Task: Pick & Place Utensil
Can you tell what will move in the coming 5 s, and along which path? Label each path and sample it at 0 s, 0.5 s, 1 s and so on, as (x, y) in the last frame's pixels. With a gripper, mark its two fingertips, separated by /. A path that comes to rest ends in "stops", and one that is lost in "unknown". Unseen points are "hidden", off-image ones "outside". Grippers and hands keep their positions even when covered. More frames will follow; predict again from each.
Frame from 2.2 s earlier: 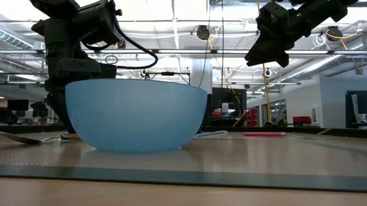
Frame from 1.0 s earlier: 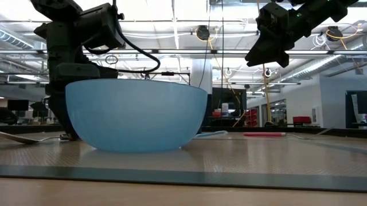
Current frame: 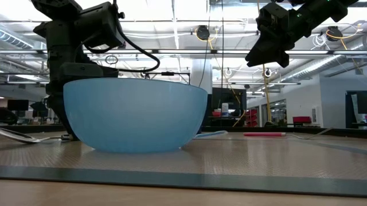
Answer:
robot's left gripper: (72, 145)/(73, 145) (76, 138)/(77, 137) (74, 133)/(75, 132) (67, 141)/(69, 140) (63, 146)/(64, 146) (61, 146)/(61, 146) (61, 139)/(62, 140) (52, 133)/(53, 134) (52, 127)/(53, 127) (41, 141)/(48, 144) (46, 142)/(47, 143)

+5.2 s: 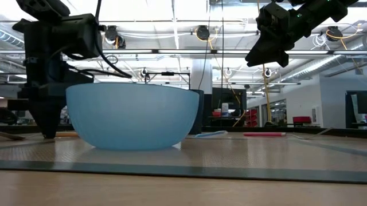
metal spoon with wooden handle: (33, 135) (36, 133) (53, 109) (105, 74) (140, 52) (144, 49) (147, 70) (151, 85) (154, 91) (157, 97) (156, 99)
robot's left gripper: (45, 141)/(47, 142) (51, 132)/(52, 133) (66, 116)/(67, 116) (113, 75)/(114, 74) (149, 51)/(150, 49) (153, 46)/(154, 45) (156, 63)/(158, 61) (156, 82)/(159, 80) (156, 83)/(159, 82) (160, 99)/(162, 98) (156, 102)/(160, 100)
robot's right gripper: (247, 58)/(248, 63) (247, 58)/(248, 63) (247, 58)/(248, 63) (247, 58)/(248, 63) (247, 58)/(248, 62) (243, 46)/(243, 52) (244, 39)/(243, 46) (246, 38)/(244, 45) stops

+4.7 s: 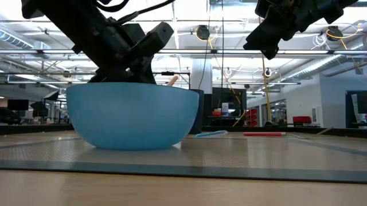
robot's left gripper: (158, 101)/(161, 99) (155, 104)/(160, 101) (154, 105)/(164, 100) (145, 59)/(150, 55) (115, 61)/(116, 59) (95, 110)/(95, 109) (97, 107)/(96, 105) (95, 106)/(95, 104) (97, 105)/(97, 102) stops
robot's right gripper: (247, 40)/(245, 46) (247, 40)/(245, 46) (247, 40)/(245, 46) (246, 38)/(244, 45) (250, 34)/(249, 42) (248, 48)/(249, 56) (259, 89)/(262, 93) (266, 107)/(268, 108) (266, 117)/(269, 118) (272, 124)/(277, 124) (278, 130)/(282, 130)

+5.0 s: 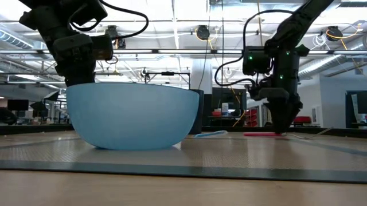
slotted spatula with red handle: (288, 134) (291, 134) (285, 124) (279, 114) (268, 98) (236, 54) (224, 38) (212, 32) (203, 26) (200, 26) (200, 28)
robot's left gripper: (98, 105)/(98, 102) (99, 104)/(99, 102) (99, 102)/(99, 100) (98, 101)/(99, 99) (98, 101)/(99, 99) (99, 101)/(99, 98) (112, 91)/(113, 87) (153, 31)/(153, 22) (165, 21)/(165, 7) (178, 21)/outside (192, 18)/outside
robot's right gripper: (278, 130)/(282, 130) (285, 135)/(287, 134) (285, 135)/(286, 135) (274, 121)/(276, 121) (257, 94)/(259, 95) (226, 46)/(227, 48) (216, 27)/(217, 30) (202, 18)/(202, 22) (196, 13)/(195, 16) (195, 20)/(195, 23) (195, 22)/(195, 25)

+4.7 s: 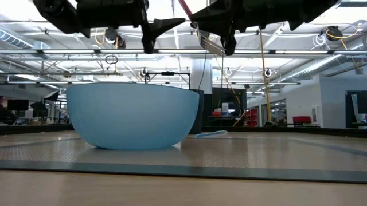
slotted spatula with red handle: (200, 27) (201, 28) (201, 27) (201, 25) (201, 23) (198, 21) (158, 45) (131, 68) (128, 82) (124, 91) (121, 100)
robot's left gripper: (183, 19)/outside (192, 17)/(192, 0) (192, 14)/(192, 7) (192, 12)/(192, 7) (192, 9)/(191, 2) (190, 6)/outside (168, 23)/(166, 16) (149, 52)/(148, 46) (146, 67)/(146, 60) (136, 82)/(137, 74) (138, 84)/(139, 75)
robot's right gripper: (195, 21)/(195, 24) (196, 22)/(196, 26) (196, 22)/(196, 25) (196, 21)/(196, 28) (197, 17)/(197, 26) (200, 20)/(199, 37) (211, 27)/(210, 46) (228, 33)/(230, 47) (232, 27)/(234, 41) stops

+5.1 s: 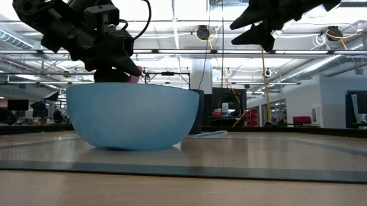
robot's left gripper: (138, 85)/(139, 74) (142, 81)/(142, 64) (147, 85)/(149, 68) (145, 91)/(147, 75) (142, 95)/(145, 81) (124, 114)/(128, 104) (104, 113)/(104, 113) (93, 128)/(93, 128) (87, 135)/(87, 135) (81, 141)/(81, 141) (71, 142)/(71, 142)
robot's right gripper: (232, 28)/(234, 41) (236, 42)/(238, 54) stops

